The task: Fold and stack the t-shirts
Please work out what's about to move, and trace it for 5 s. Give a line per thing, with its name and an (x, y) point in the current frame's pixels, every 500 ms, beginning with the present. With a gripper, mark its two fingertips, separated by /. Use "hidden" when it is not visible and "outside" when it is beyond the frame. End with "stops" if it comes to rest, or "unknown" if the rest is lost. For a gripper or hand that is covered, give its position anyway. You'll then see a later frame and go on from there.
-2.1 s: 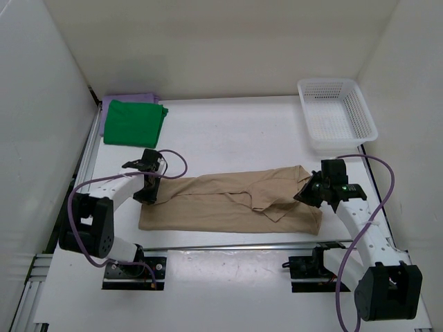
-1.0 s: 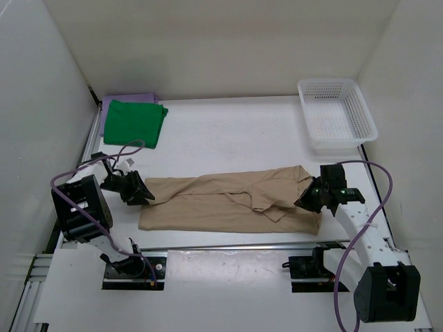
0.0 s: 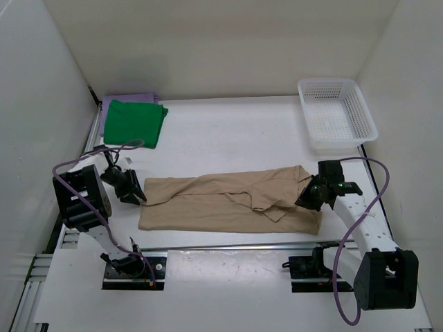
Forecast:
robot's left gripper: (140, 203)/(146, 199) (145, 201)/(147, 200) (145, 183)/(145, 183) (145, 166)/(145, 166) (145, 186)/(145, 186) (143, 188)/(143, 188) (142, 189)/(143, 189) (144, 157)/(155, 157) (261, 185)/(265, 189) (271, 183)/(276, 187) (273, 189)/(273, 189)
robot's right gripper: (297, 202)/(297, 202) (296, 203)/(296, 203) (301, 186)/(301, 186) (307, 156)/(307, 156) (308, 188)/(308, 188) (309, 194)/(309, 194) (309, 197)/(309, 197) (302, 211)/(302, 211) stops

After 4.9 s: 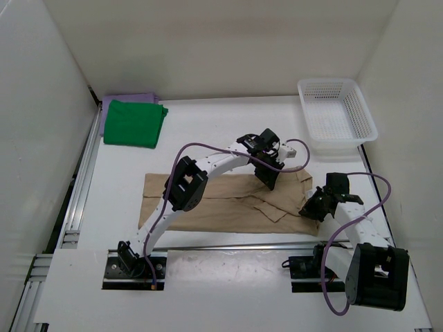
tan t-shirt: (233, 202) (233, 202) (233, 202) (233, 202) (233, 202) (229, 192) (214, 177) (211, 173) (210, 173) (210, 168) (210, 162)
robot's left gripper: (273, 189)/(273, 189) (266, 194)/(266, 194) (261, 214)/(263, 216) (251, 221)/(258, 225) (148, 173)/(160, 174) (133, 190)/(145, 189) (126, 194)/(147, 189) (119, 182)/(139, 177) (121, 194)/(141, 188) (121, 193)/(142, 188) (133, 194)/(153, 191)
robot's right gripper: (301, 212)/(301, 212) (301, 212)/(301, 212) (302, 209)/(304, 211) (296, 200)/(299, 202) (295, 176)/(299, 178) (286, 171)/(290, 173) (245, 113)/(254, 118) (280, 142)/(285, 149) (283, 151)/(285, 154) (270, 134)/(270, 135) (261, 118)/(267, 128)

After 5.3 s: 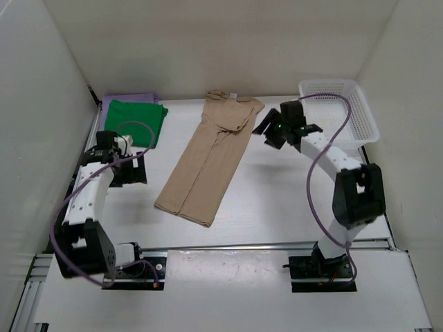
tan t-shirt: (210, 158) (210, 158) (210, 158) (217, 167) (220, 171) (220, 171) (220, 171) (220, 171) (220, 171) (221, 171) (225, 171)
robot's left gripper: (123, 185)/(145, 181) (105, 175)/(130, 170) (106, 181)/(132, 177) (118, 186)/(141, 182) (124, 74)/(152, 74) (171, 159)/(192, 169) (167, 205)/(183, 210) (173, 229)/(186, 231) (179, 229)/(182, 229) (183, 230)/(183, 230) (192, 233)/(192, 233)
robot's right gripper: (253, 133)/(264, 141) (223, 217)/(234, 222) (205, 218)/(209, 222) (227, 233)/(227, 233) (240, 236)/(256, 240) (244, 226)/(262, 226) (242, 225)/(260, 227) (237, 230)/(254, 233) (234, 236)/(247, 238) (233, 238)/(233, 238) (250, 238)/(250, 238)

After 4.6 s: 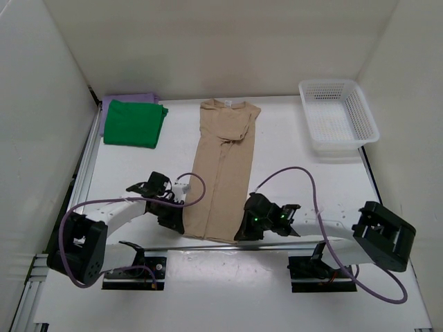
tan t-shirt: (221, 171) (226, 172) (226, 152) (227, 148) (227, 147) (227, 147) (227, 147) (227, 147) (227, 147) (220, 174) (217, 185)
robot's left gripper: (184, 232)/(184, 232) (194, 231)/(194, 231) (201, 170)/(201, 170) (203, 157)/(203, 157) (198, 146)/(207, 148) (177, 145)/(189, 146) (190, 178)/(204, 182) (196, 185)/(205, 186) (202, 185)/(202, 185) (191, 207)/(191, 207) (181, 211)/(181, 211)
robot's right gripper: (235, 237)/(235, 237) (250, 233)/(250, 233) (248, 171)/(248, 171) (251, 160)/(251, 160) (255, 151)/(259, 153) (240, 160)/(241, 161) (247, 183)/(258, 187) (246, 186)/(256, 190) (252, 188)/(252, 188) (252, 213)/(252, 213) (249, 221)/(249, 221)

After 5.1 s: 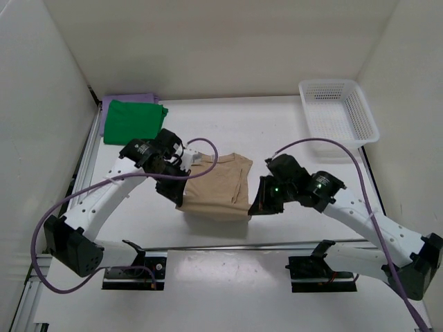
tan t-shirt: (217, 187) (217, 185) (217, 184) (216, 181) (217, 180) (216, 178) (215, 174) (215, 174) (217, 176) (208, 164) (192, 146)
robot's left gripper: (181, 204)/(181, 204) (186, 184)/(186, 184) (186, 170)/(186, 170) (187, 163)/(187, 163) (177, 146)/(183, 145) (201, 157)/(207, 158) (185, 150)/(202, 152) (178, 172)/(195, 174) (194, 182)/(202, 179) (194, 177)/(194, 176) (170, 136)/(171, 136)
robot's right gripper: (249, 212)/(249, 212) (251, 182)/(251, 182) (249, 173)/(249, 173) (245, 162)/(245, 162) (252, 148)/(256, 151) (241, 167)/(241, 167) (236, 156)/(243, 159) (238, 174)/(247, 178) (233, 176)/(240, 180) (235, 179)/(243, 183) (253, 171)/(263, 175)

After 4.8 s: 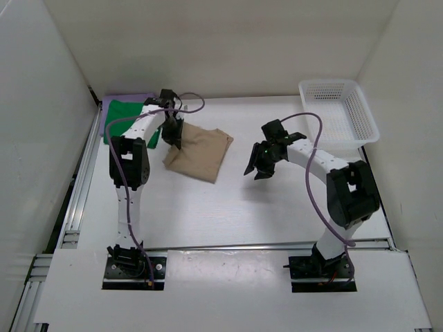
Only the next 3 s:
tan t-shirt: (198, 151) (183, 139) (162, 127) (138, 122) (130, 124) stops
robot's left gripper: (179, 148)/(180, 148) (162, 127)/(163, 128) (140, 116)/(141, 116) (112, 113)/(113, 113) (90, 115)/(109, 112) (72, 142)/(100, 135) (100, 234)/(125, 226)
robot's right gripper: (245, 174)/(254, 178) (257, 172)/(267, 176) (263, 178)/(273, 181) (260, 176)/(270, 179) (260, 173)/(270, 176) (273, 178)/(296, 182) (281, 220)/(304, 228)

